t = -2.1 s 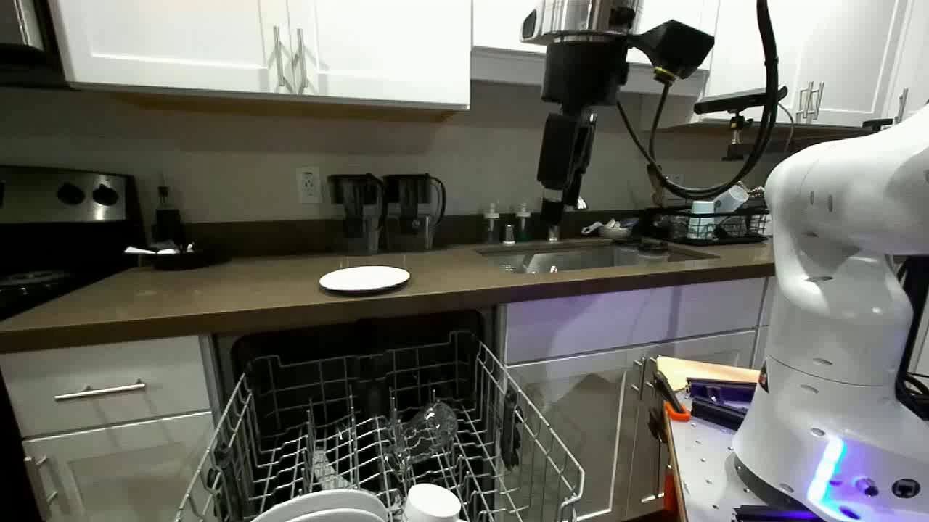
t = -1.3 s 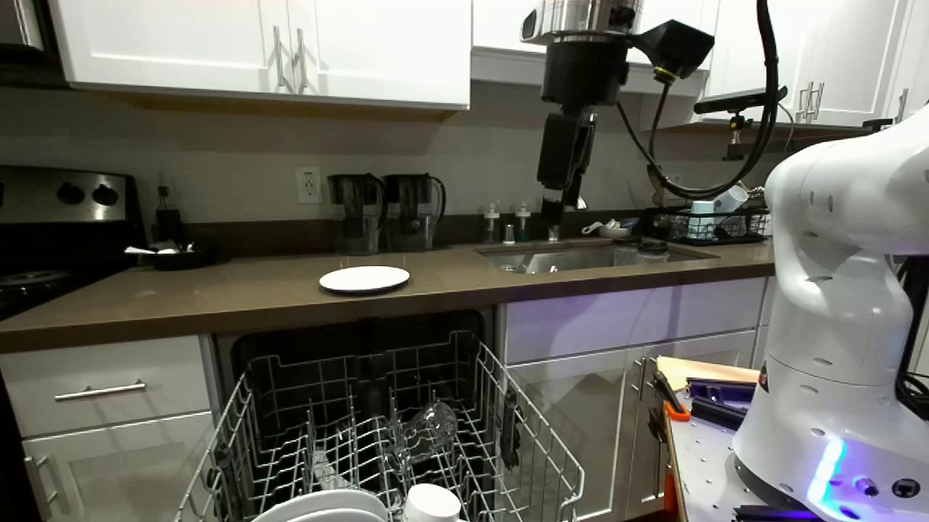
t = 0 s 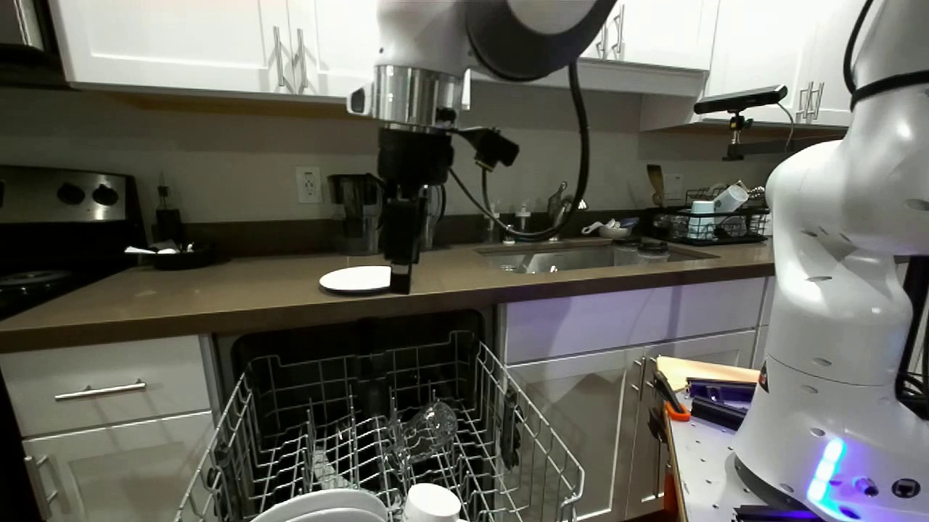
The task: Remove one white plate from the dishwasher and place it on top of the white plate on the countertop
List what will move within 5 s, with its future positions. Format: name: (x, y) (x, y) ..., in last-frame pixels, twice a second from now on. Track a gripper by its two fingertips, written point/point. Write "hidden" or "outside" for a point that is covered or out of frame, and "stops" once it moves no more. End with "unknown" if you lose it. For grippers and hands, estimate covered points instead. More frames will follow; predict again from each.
gripper: (411, 263)/(401, 291) (337, 312)/(324, 347) (302, 386)/(288, 429) (313, 429)/(304, 476) (310, 430)/(301, 475) (302, 443)/(291, 491) (308, 470)/(300, 519) (298, 487)/outside (283, 516)/outside (289, 508)/outside (310, 494)/outside

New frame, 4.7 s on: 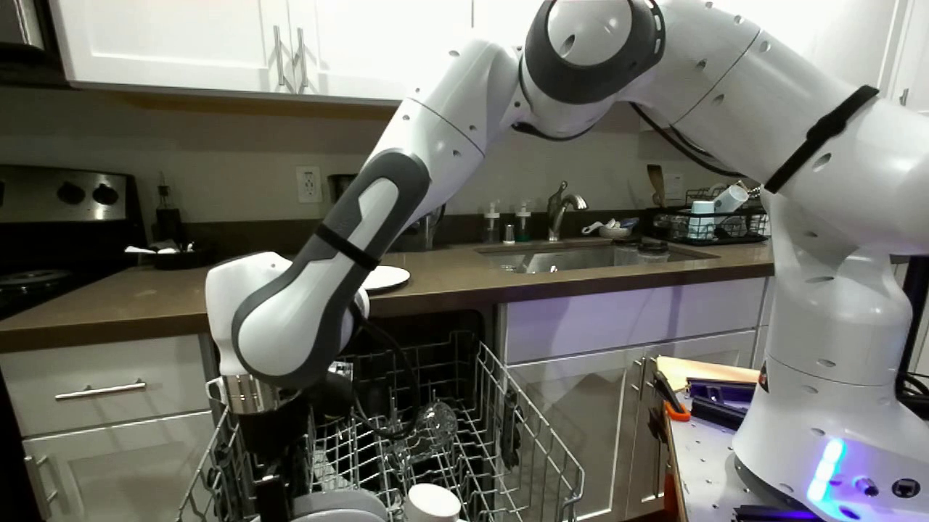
white plate: (312, 521) (310, 521) (309, 521) (306, 502) (300, 463) (302, 391) (306, 313) (331, 259) (348, 232) (355, 241) (359, 256)
gripper: (300, 498)/outside (314, 502)/outside (318, 512)/outside (316, 488)/(314, 494) (308, 450)/(306, 455) (317, 375)/(315, 381) (314, 307)/(312, 314) (337, 251)/(336, 258) (349, 223)/(348, 230) (353, 237)/(352, 243) (359, 252)/(357, 258)

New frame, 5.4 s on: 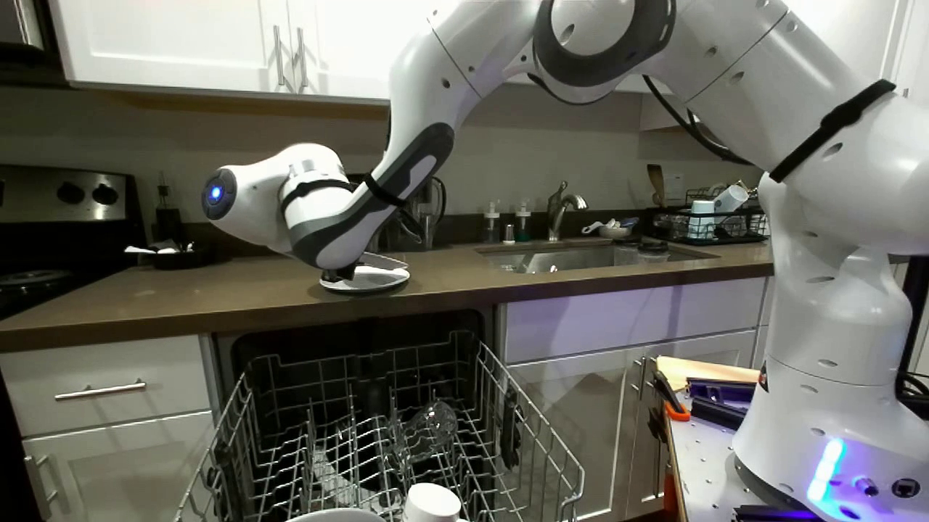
gripper: (362, 257)/(360, 262) (360, 260)/(359, 265) (360, 259)/(357, 265) (361, 258)/(357, 269) (360, 262)/(356, 275) (360, 265)/(354, 282) (360, 262)/(352, 282) (361, 261)/(352, 283) (360, 261)/(350, 283) stops

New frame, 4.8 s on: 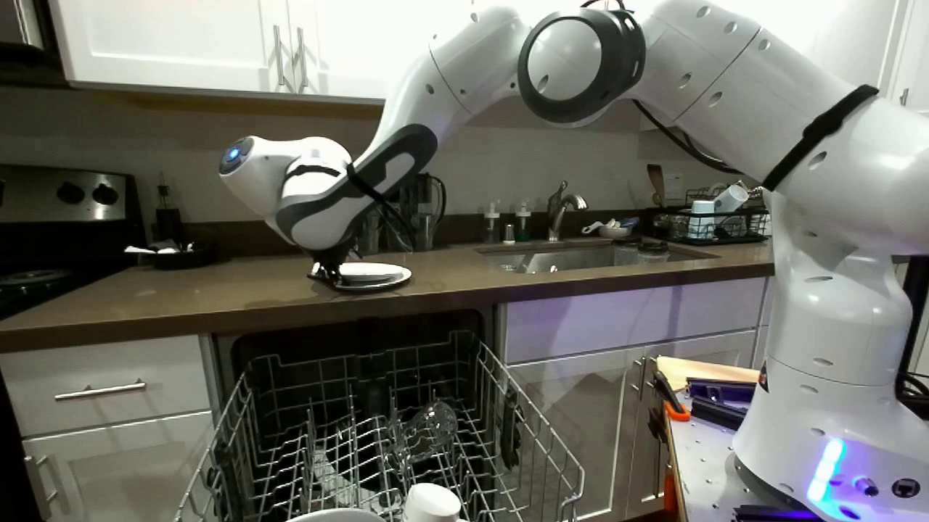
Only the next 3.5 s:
gripper: (358, 259)/(347, 283) (354, 261)/(341, 284) (355, 261)/(339, 285) (351, 262)/(334, 285) (355, 258)/(336, 282) (357, 266)/(338, 290) (353, 271)/(335, 294) (337, 264)/(318, 285)

